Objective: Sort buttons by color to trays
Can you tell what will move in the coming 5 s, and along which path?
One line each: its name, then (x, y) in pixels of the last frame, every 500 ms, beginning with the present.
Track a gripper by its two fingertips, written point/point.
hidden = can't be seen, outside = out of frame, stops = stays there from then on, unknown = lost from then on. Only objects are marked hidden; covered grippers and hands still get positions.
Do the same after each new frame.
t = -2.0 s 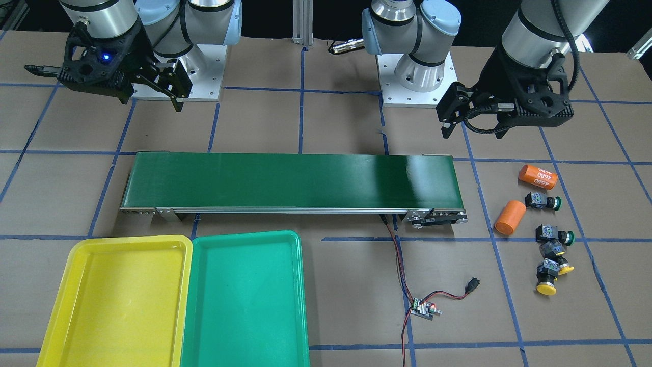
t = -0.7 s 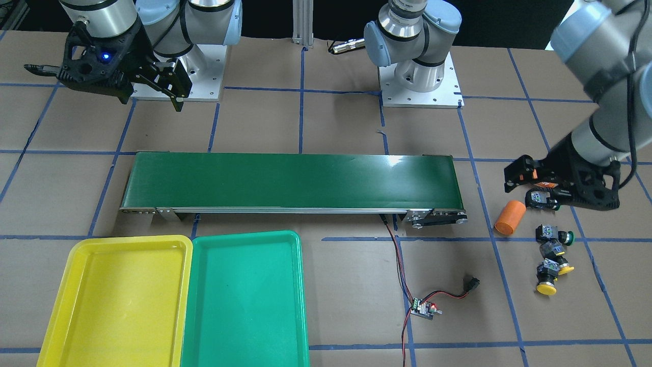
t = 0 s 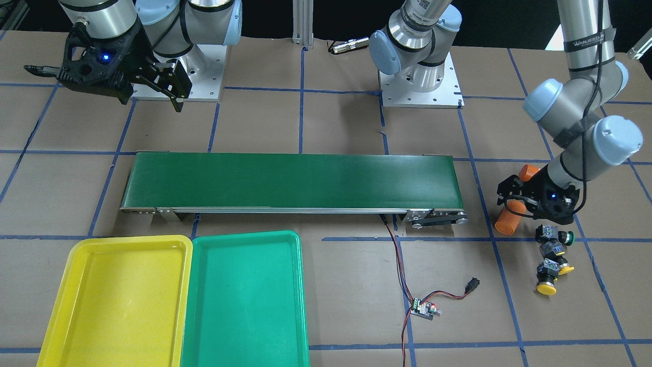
plain orange cylinder: (510, 217) (510, 217) (473, 203) (430, 186) (413, 182) (405, 180) (400, 178) (391, 178) (382, 178) (375, 177) (369, 177)
robot's left gripper: (523, 220)/(492, 206) (516, 226)/(499, 214) (500, 218)/(486, 203) (436, 196)/(427, 180) (417, 192)/(407, 173) (446, 190)/(423, 163) (546, 176)/(512, 158) (570, 171)/(540, 152) (559, 184)/(537, 158) (543, 187)/(523, 161) (544, 183)/(525, 157)

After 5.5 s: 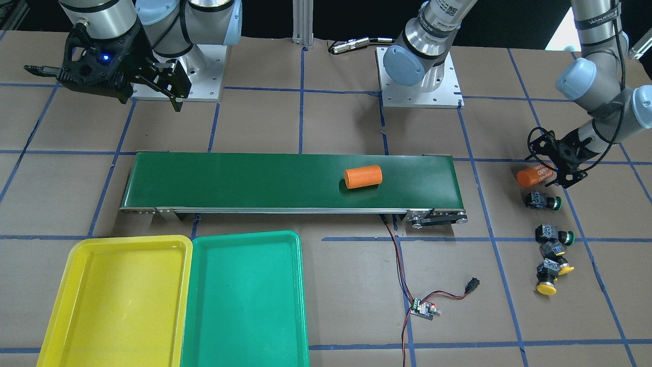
plain orange cylinder: (363, 177) (354, 177) (346, 177) (339, 177) (332, 176) (325, 176) (318, 176) (313, 176) (307, 176) (299, 176) (293, 176)
orange cylinder with white print: (535, 175) (538, 174) (497, 174) (449, 173) (426, 174) (417, 176) (408, 178) (402, 178) (397, 178) (389, 178) (383, 178)
robot's left gripper: (544, 185)/(527, 163) (544, 181)/(532, 167) (510, 189)/(500, 172) (451, 184)/(444, 167) (436, 189)/(427, 163) (491, 195)/(471, 164) (558, 198)/(535, 166) (573, 207)/(553, 177) (558, 210)/(540, 182) (549, 212)/(533, 187) (543, 204)/(536, 192)
robot's right gripper: (177, 108)/(127, 101) (177, 108)/(128, 101) (177, 111)/(128, 104) (176, 110)/(127, 103) (176, 110)/(127, 103) (177, 112)/(128, 105) (178, 107)/(129, 100) (177, 99)/(128, 91) (185, 105)/(139, 98) stops

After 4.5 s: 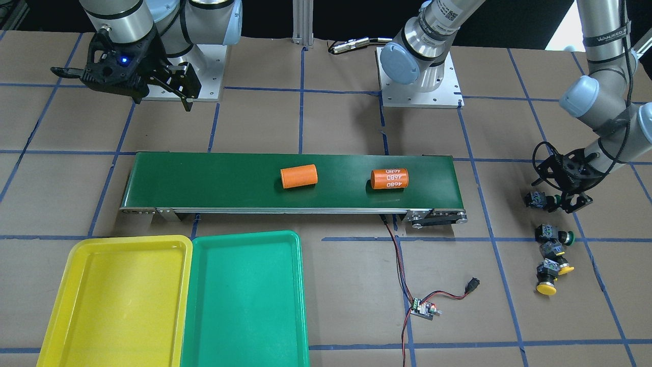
plain orange cylinder: (298, 176) (292, 176) (286, 176) (279, 176) (272, 176) (265, 176) (259, 176) (253, 176) (245, 175) (239, 175) (233, 175)
orange cylinder with white print: (389, 178) (383, 178) (377, 178) (370, 178) (363, 178) (357, 178) (351, 178) (345, 178) (338, 178) (332, 178) (326, 178)
green push button: (543, 202) (541, 194) (517, 186) (454, 180) (436, 180) (418, 180) (408, 179) (402, 179) (395, 179) (389, 179) (384, 179)
robot's left gripper: (548, 212)/(533, 187) (543, 204)/(536, 192) (520, 193)/(512, 180) (447, 188)/(439, 174) (433, 186)/(415, 160) (504, 194)/(472, 170) (568, 212)/(536, 189) (580, 236)/(556, 206) (571, 244)/(553, 213) (562, 245)/(548, 219) (557, 235)/(550, 222)

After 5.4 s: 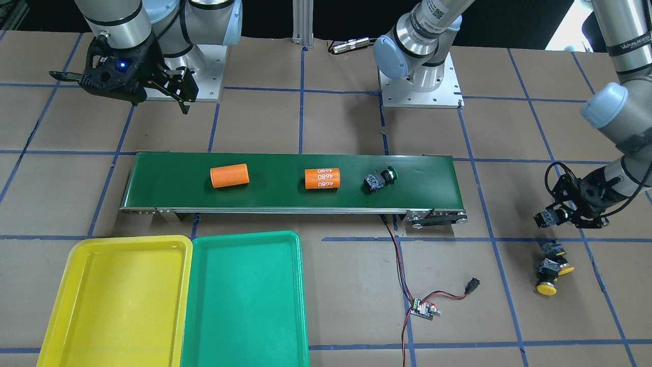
plain orange cylinder: (229, 175) (221, 175) (214, 175) (210, 175) (203, 175) (196, 175) (188, 175) (182, 175) (177, 174) (170, 174) (164, 174)
orange cylinder with white print: (322, 178) (315, 178) (308, 178) (303, 178) (296, 178) (289, 178) (282, 178) (276, 178) (270, 177) (264, 177) (258, 177)
green push button: (380, 179) (373, 179) (366, 179) (362, 179) (355, 179) (349, 179) (342, 179) (336, 179) (331, 179) (325, 179) (319, 179)
green push button: (552, 217) (496, 198) (448, 184) (423, 181) (408, 180) (402, 180) (395, 180) (389, 179) (384, 179) (378, 179) (372, 179)
yellow push button: (547, 278) (547, 278) (547, 278) (547, 278) (547, 278) (547, 278) (547, 278) (545, 277) (539, 272) (501, 242) (463, 212)
robot's left gripper: (555, 215)/(545, 202) (515, 196)/(501, 187) (448, 178)/(433, 174) (424, 176)/(408, 174) (484, 196)/(445, 189) (571, 234)/(531, 225) (579, 275)/(541, 260) (564, 281)/(531, 266) (553, 277)/(537, 269) (516, 237)/(500, 231) (449, 189)/(434, 187)
robot's right gripper: (184, 111)/(139, 103) (184, 111)/(138, 103) (184, 111)/(139, 103) (185, 111)/(140, 103) (185, 111)/(140, 103) (189, 113)/(145, 106) (189, 115)/(145, 107) (188, 117)/(144, 107) (185, 121)/(141, 112) stops

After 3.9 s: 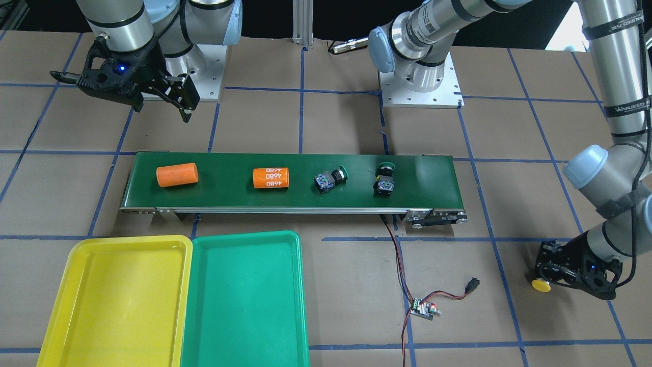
plain orange cylinder: (177, 174) (171, 174) (164, 174) (157, 174) (150, 173) (142, 173) (134, 173) (122, 177) (97, 196) (85, 204) (84, 203)
orange cylinder with white print: (271, 177) (265, 177) (259, 177) (252, 177) (244, 177) (237, 177) (230, 177) (223, 177) (215, 177) (208, 177) (201, 177)
green push button: (331, 179) (325, 179) (320, 179) (313, 178) (305, 178) (298, 178) (292, 178) (285, 178) (277, 178) (271, 178) (264, 178)
green push button: (384, 179) (378, 179) (373, 179) (367, 179) (359, 179) (352, 179) (346, 179) (339, 179) (332, 179) (326, 178) (319, 178)
yellow push button: (543, 275) (505, 245) (467, 215) (432, 189) (409, 185) (398, 185) (391, 185) (384, 185) (377, 185) (370, 185) (364, 185)
yellow push button: hidden hidden hidden (556, 257) (556, 257) (556, 257) (556, 257) (554, 256) (547, 250) (516, 236) (467, 214)
robot's left gripper: (553, 278)/(537, 270) (524, 243)/(508, 237) (454, 192)/(438, 189) (421, 181)/(405, 180) (471, 191)/(436, 193) (567, 229)/(532, 234) (578, 252)/(546, 258) (561, 246)/(535, 251) (556, 246)/(544, 249) (491, 208)/(477, 207) (424, 175)/(411, 173)
robot's right gripper: (185, 121)/(141, 111) (184, 125)/(140, 114) (184, 125)/(141, 114) (183, 127)/(142, 113) (183, 134)/(143, 119) (185, 133)/(145, 118) (193, 133)/(159, 114) (212, 135)/(188, 110) (212, 140)/(195, 112) (224, 142)/(208, 114) (233, 158)/(218, 130)

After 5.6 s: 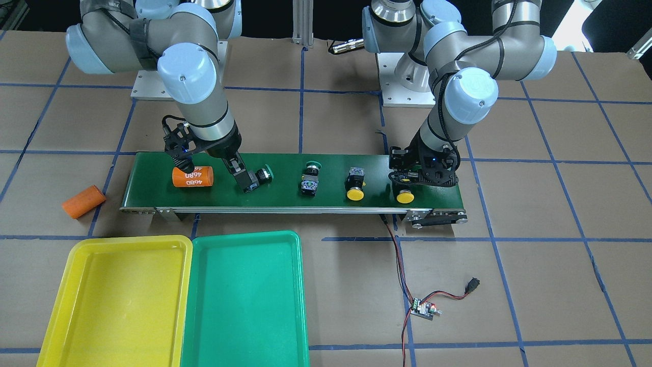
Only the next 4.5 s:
orange cylinder with white print: (193, 176) (187, 176) (179, 176) (172, 176) hidden hidden hidden (139, 175) (132, 175) (126, 174)
green push button: (256, 178) (250, 178) (243, 180) (236, 187) (231, 217) (226, 247) (221, 267) stops
green push button: (311, 178) (305, 178) (298, 178) (290, 178) (285, 178) (279, 178) (271, 178) (261, 178) (254, 178) (249, 177)
yellow push button: (356, 185) (350, 185) (343, 184) (335, 183) (330, 183) (324, 183) (317, 183) (306, 183) (299, 183) (293, 183)
yellow push button: (403, 187) (399, 186) (392, 186) (385, 186) (379, 186) (374, 186) (366, 186) (355, 186) (348, 186) (342, 186)
robot's left gripper: (417, 176)/(397, 174) (452, 158)/(410, 154) (477, 132)/(429, 130) (493, 119)/(443, 121) (491, 122)/(441, 120) (489, 130)/(439, 126) (477, 131)/(430, 129) (478, 144)/(431, 143) (498, 125)/(448, 126) (499, 145)/(448, 146)
robot's right gripper: (244, 184)/(229, 156) (246, 190)/(231, 163) (240, 192)/(228, 170) (231, 195)/(224, 182) (219, 240)/(209, 227) (218, 269)/(206, 255) (220, 263)/(190, 236) (220, 202)/(182, 186) (240, 173)/(201, 166) (257, 176)/(221, 173)

